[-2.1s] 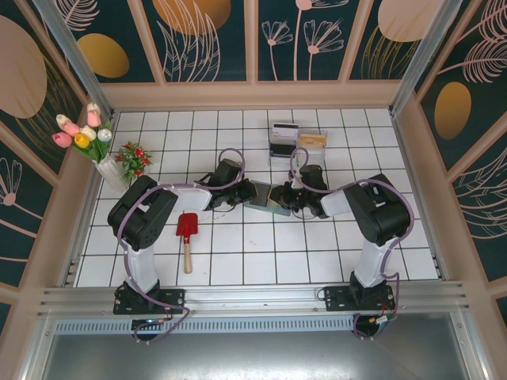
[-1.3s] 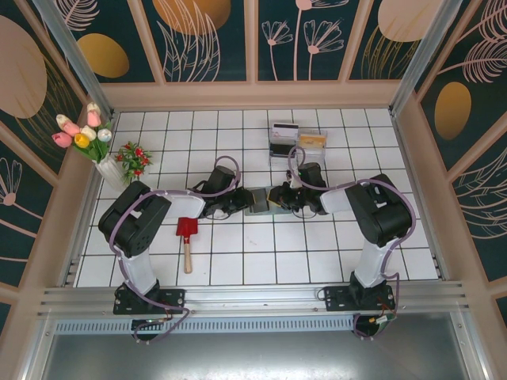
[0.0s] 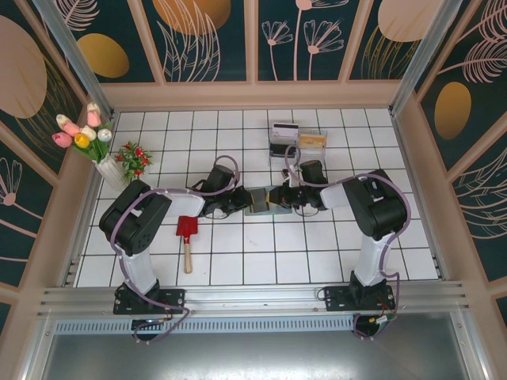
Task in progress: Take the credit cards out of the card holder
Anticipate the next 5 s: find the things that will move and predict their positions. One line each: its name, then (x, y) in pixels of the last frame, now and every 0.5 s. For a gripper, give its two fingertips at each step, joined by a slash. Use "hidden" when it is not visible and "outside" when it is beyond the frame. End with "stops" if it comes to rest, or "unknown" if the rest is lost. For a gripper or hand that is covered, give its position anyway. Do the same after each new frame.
black credit card: (259, 200) (261, 201) (265, 202) (263, 202) (262, 202) (260, 201) (259, 201) (263, 200) (271, 189) (273, 174) (270, 165)
robot's left gripper: (250, 204)/(252, 203) (249, 204)/(253, 202) (249, 203)/(254, 201) (246, 205)/(249, 204) (249, 199)/(251, 198) (254, 202)/(255, 201) (253, 203)/(255, 202) (251, 202)/(256, 201) (245, 198)/(258, 193) (259, 175)/(267, 170) (269, 159)/(269, 159)
robot's right gripper: (266, 199)/(267, 200) (270, 202)/(271, 203) (276, 206)/(277, 207) (276, 200)/(280, 203) (272, 196)/(276, 199) (269, 196)/(272, 198) (267, 196)/(269, 198) (267, 196)/(267, 196) (283, 188)/(283, 188) (280, 166)/(281, 166) (278, 158)/(279, 160)

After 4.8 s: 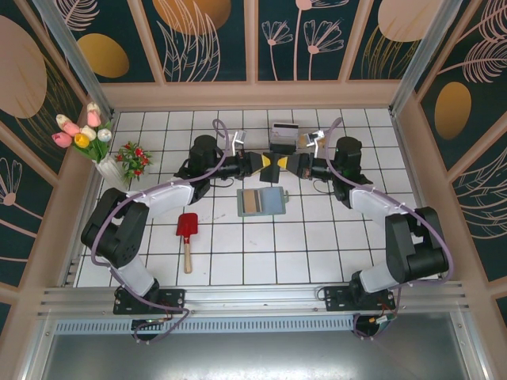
black credit card: (270, 168) (271, 161) (278, 144) (285, 125) (285, 137) (283, 142) (282, 145) stops
robot's left gripper: (268, 163)/(269, 162) (268, 156)/(268, 155) (257, 156)/(262, 150) (221, 173)/(237, 160) (217, 180)/(234, 168) (217, 183)/(235, 172) (219, 185)/(236, 173) (219, 190)/(236, 178) (219, 191)/(236, 178) (219, 192)/(236, 179) (218, 193)/(234, 182)
robot's right gripper: (279, 162)/(279, 162) (276, 154)/(276, 156) (275, 145)/(275, 145) (287, 123)/(287, 123) (287, 135)/(287, 135) (286, 141)/(286, 140) (284, 143)/(285, 142) (280, 145)/(280, 145) (282, 145)/(282, 145) (281, 146)/(282, 140) (278, 136)/(282, 130)

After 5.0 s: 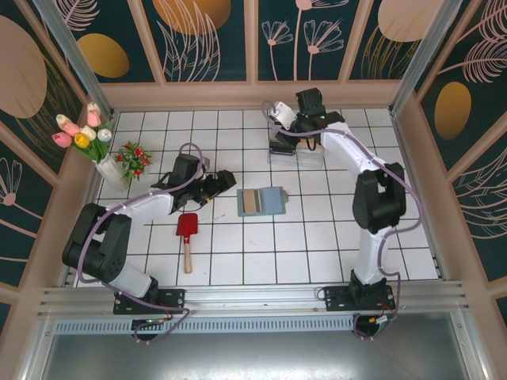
gold credit card: (251, 201) (251, 201) (252, 201) (253, 201) (254, 200) (255, 200) (259, 200) (264, 200) stops
robot's left gripper: (218, 193)/(234, 182) (231, 204)/(245, 197) (240, 205)/(249, 199) (242, 206)/(252, 200) (246, 204)/(254, 200) (250, 202)/(257, 198) (258, 200)/(264, 196) (266, 197)/(273, 193) (259, 195)/(265, 191) (256, 196)/(262, 193) (257, 202)/(263, 199)
robot's right gripper: (278, 136)/(282, 130) (265, 166)/(272, 164) (265, 189)/(273, 190) (267, 197)/(275, 199) (267, 198)/(275, 200) (268, 199)/(275, 200) (275, 189)/(281, 192) (287, 185)/(292, 188) (279, 187)/(283, 189) (274, 194)/(277, 195) (274, 200)/(277, 201)

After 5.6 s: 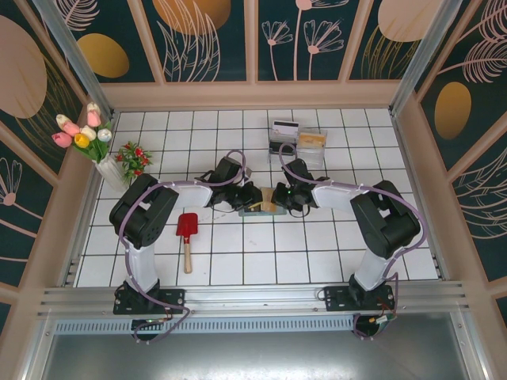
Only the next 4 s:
gold credit card: (268, 199) (262, 195) (249, 175) (262, 152) (267, 147) (273, 138) (299, 133) (309, 141) (309, 144)
robot's left gripper: (261, 201)/(263, 200) (254, 197)/(255, 197) (242, 176)/(242, 176) (256, 154)/(256, 153) (258, 153)/(258, 153) (236, 164)/(245, 155) (210, 172)/(229, 161) (209, 174)/(229, 164) (211, 178)/(231, 168)
robot's right gripper: (275, 200)/(278, 201) (275, 200)/(278, 201) (272, 172)/(280, 177) (271, 148)/(277, 153) (269, 144)/(270, 146) (275, 134)/(275, 134) (299, 129)/(299, 129) (312, 137)/(312, 137) (312, 141)/(312, 141)

